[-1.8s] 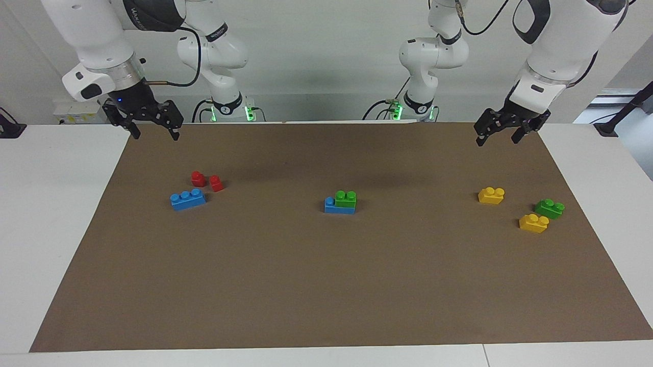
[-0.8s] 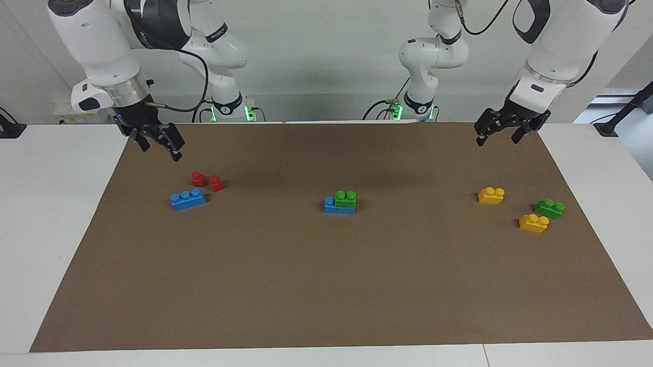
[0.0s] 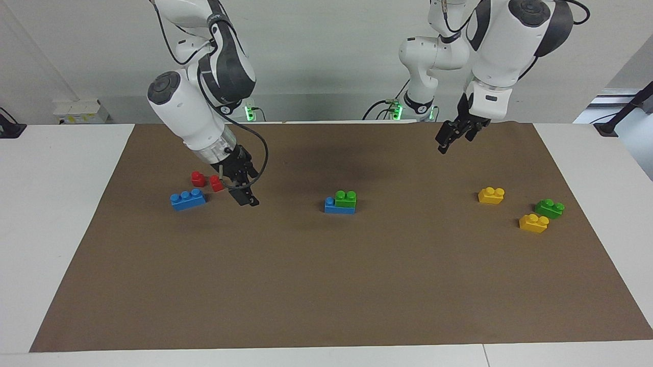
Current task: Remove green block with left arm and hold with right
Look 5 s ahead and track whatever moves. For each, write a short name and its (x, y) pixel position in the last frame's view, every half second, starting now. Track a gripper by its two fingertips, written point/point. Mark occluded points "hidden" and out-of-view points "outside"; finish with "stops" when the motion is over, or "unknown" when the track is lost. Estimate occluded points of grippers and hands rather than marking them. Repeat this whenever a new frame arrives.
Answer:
green block: (346, 199) (346, 199) (346, 199) (346, 199) (346, 199) (347, 203) (346, 206) (347, 205) (348, 205) (376, 196) (414, 198)
long blue block: (340, 206) (340, 206) (340, 206) (340, 206) (340, 206) (340, 210) (341, 213) (342, 212) (342, 213) (335, 218) (288, 224)
robot's left gripper: (445, 151)/(470, 140) (405, 162)/(414, 142) (380, 184)/(379, 162) (367, 198)/(363, 175) (355, 206)/(350, 184) (354, 211)/(349, 188) (352, 211)/(346, 189) (350, 209)/(348, 201) (353, 209)/(350, 200) (379, 200)/(376, 191) (439, 206)/(437, 197)
robot's right gripper: (254, 177)/(254, 203) (280, 188)/(279, 214) (308, 197)/(309, 223) (325, 197)/(326, 220) (332, 200)/(333, 222) (333, 209)/(333, 219) (333, 211)/(332, 219) (333, 210)/(333, 219) (335, 211)/(335, 220) (329, 215)/(329, 224) (251, 222)/(249, 232)

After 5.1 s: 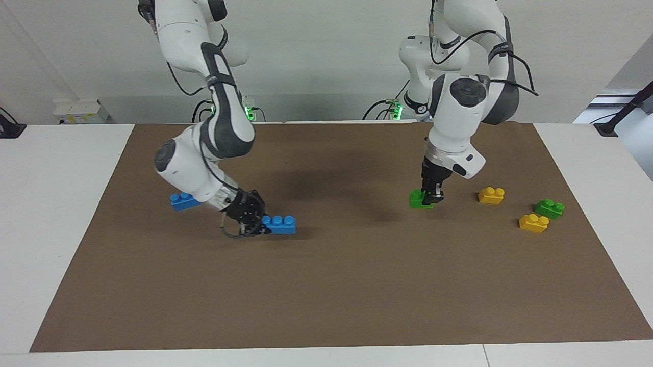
green block: (421, 199) (479, 206) (489, 224) (491, 233) (493, 238) stops
long blue block: (279, 225) (208, 222) stops
robot's left gripper: (449, 207)/(448, 198) (487, 212)/(488, 203) (494, 230)/(495, 222) (498, 240)/(500, 231) (500, 247)/(502, 233) (499, 241)/(508, 221) (494, 196)/(517, 184) (488, 153)/(518, 147) (487, 140)/(519, 137) stops
robot's right gripper: (232, 222)/(230, 232) (196, 220)/(194, 229) (203, 223)/(201, 232) (210, 220)/(208, 234) (197, 205)/(195, 230) (165, 175)/(181, 191) (161, 143)/(192, 147) (150, 148)/(185, 149) stops

